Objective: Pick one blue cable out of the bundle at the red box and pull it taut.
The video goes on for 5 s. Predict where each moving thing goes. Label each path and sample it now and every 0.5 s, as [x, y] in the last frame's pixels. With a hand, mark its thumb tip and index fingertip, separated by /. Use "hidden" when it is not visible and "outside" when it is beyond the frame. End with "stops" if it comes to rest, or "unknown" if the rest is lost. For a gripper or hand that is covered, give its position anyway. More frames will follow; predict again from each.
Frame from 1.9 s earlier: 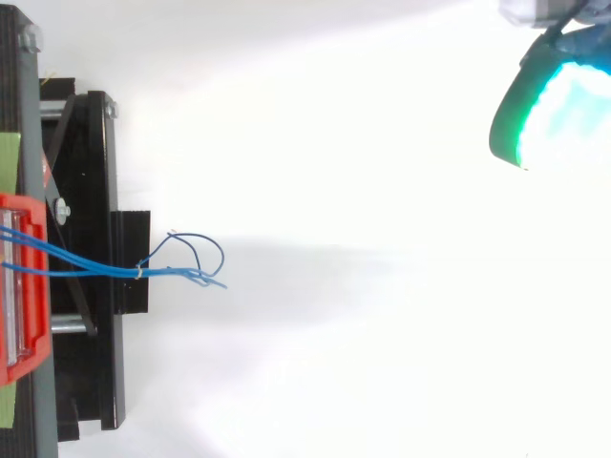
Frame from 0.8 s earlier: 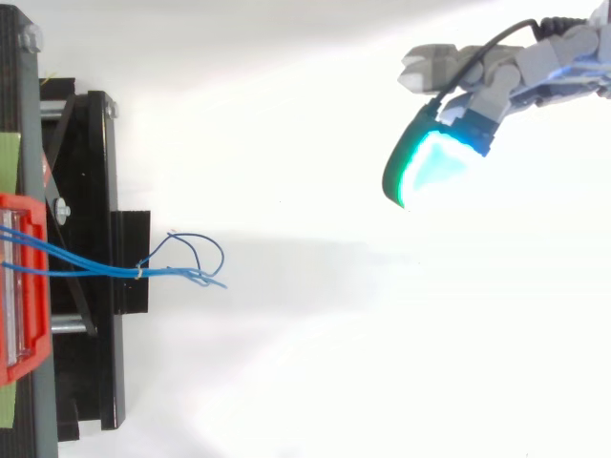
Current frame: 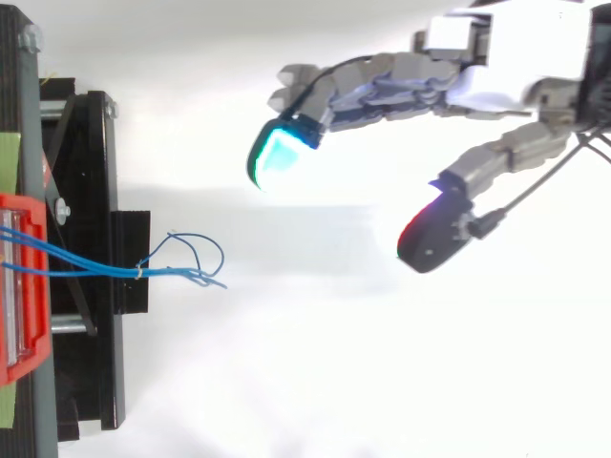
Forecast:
blue cable bundle: [122, 271] [122, 271] [122, 271] [122, 271] [123, 273] [125, 277] [127, 282] [132, 288] [137, 294] [137, 296] [144, 296]
five-fingered robot hand: [397, 261]/[264, 192] [343, 280]/[222, 215] [288, 298]/[180, 238] [243, 310]/[143, 253] [209, 315]/[129, 269] [179, 317]/[128, 290] [157, 321]/[129, 308] [165, 333]/[137, 315] [173, 346]/[144, 321] [177, 353]/[145, 324] [178, 349]/[157, 327]

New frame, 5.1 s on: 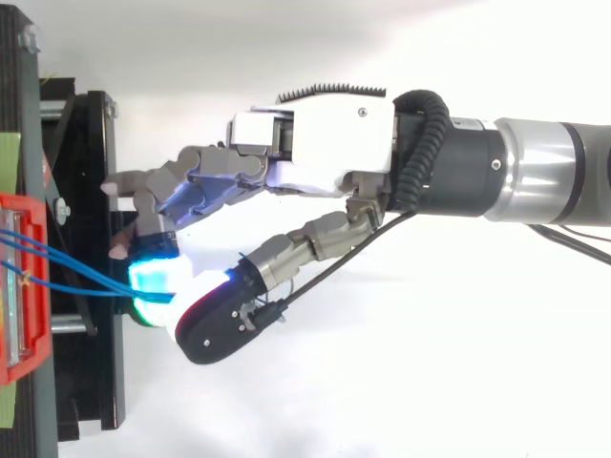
five-fingered robot hand: [178, 347]/[160, 327] [175, 349]/[163, 326] [181, 355]/[165, 325] [182, 357]/[161, 324] [179, 355]/[158, 325] [180, 358]/[158, 327] [192, 369]/[157, 328] [184, 363]/[156, 329] [176, 356]/[156, 330] [170, 353]/[156, 331] [174, 362]/[157, 333]

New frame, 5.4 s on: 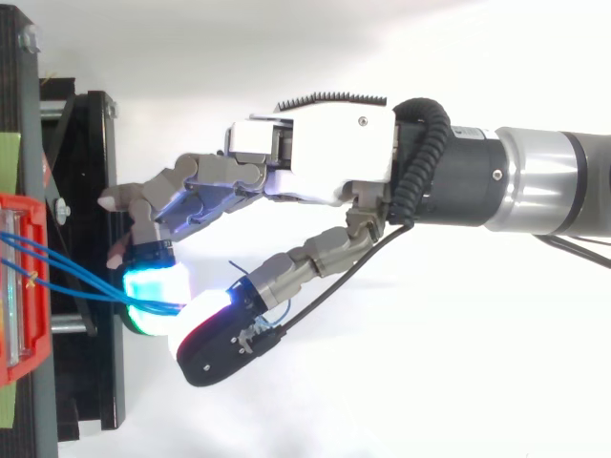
five-fingered robot hand: [178, 369]/[158, 335] [175, 365]/[157, 334] [173, 366]/[155, 335] [170, 362]/[154, 335] [167, 358]/[154, 336] [177, 367]/[151, 335] [182, 373]/[149, 337] [179, 373]/[152, 340] [175, 371]/[156, 341] [194, 386]/[152, 342] [183, 380]/[156, 343]

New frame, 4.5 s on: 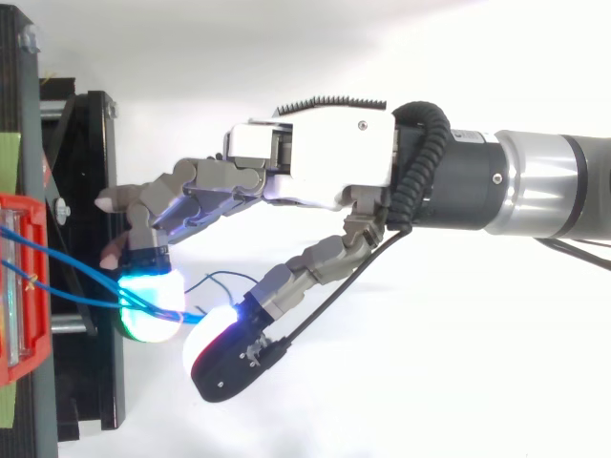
five-fingered robot hand: [194, 386]/[152, 342] [183, 380]/[156, 343] [173, 373]/[159, 344] [171, 369]/[155, 344] [169, 367]/[152, 344] [169, 368]/[152, 344] [169, 369]/[152, 344] [169, 371]/[152, 345] stops

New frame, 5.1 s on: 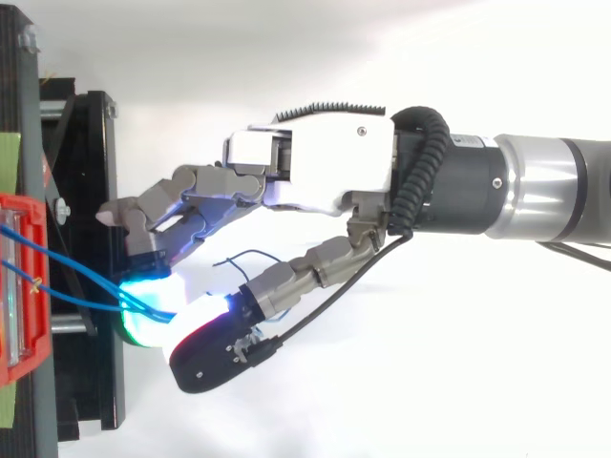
five-fingered robot hand: [171, 376]/[155, 346] [174, 379]/[157, 346] [175, 380]/[157, 346] [183, 388]/[156, 348] [197, 398]/[156, 351] [186, 392]/[160, 350] [193, 399]/[160, 352] [184, 389]/[159, 354] [172, 379]/[159, 355] [182, 394]/[158, 356] [175, 386]/[157, 356]

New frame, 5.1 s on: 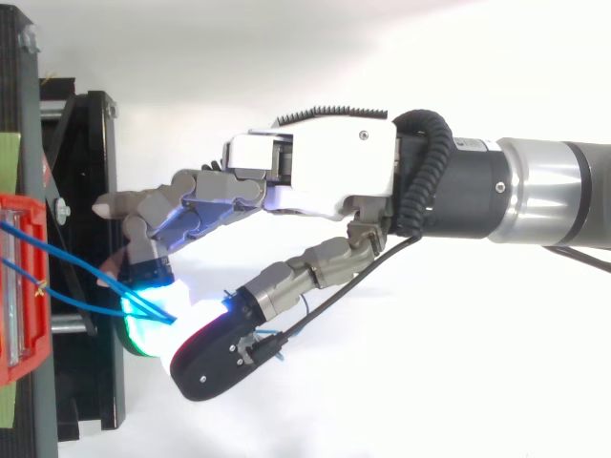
blue cable bundle: [155, 314] [154, 316] [152, 316] [152, 315] [149, 318] [147, 320] [148, 321] [149, 319] [147, 320] [145, 321] [145, 326]
five-fingered robot hand: [173, 384]/[157, 356] [184, 398]/[155, 357] [177, 390]/[153, 357] [171, 385]/[153, 359] [175, 396]/[148, 362] [186, 405]/[143, 364] [180, 399]/[142, 364] [168, 389]/[144, 363] [173, 395]/[143, 363] [178, 397]/[140, 364] [187, 409]/[135, 365]

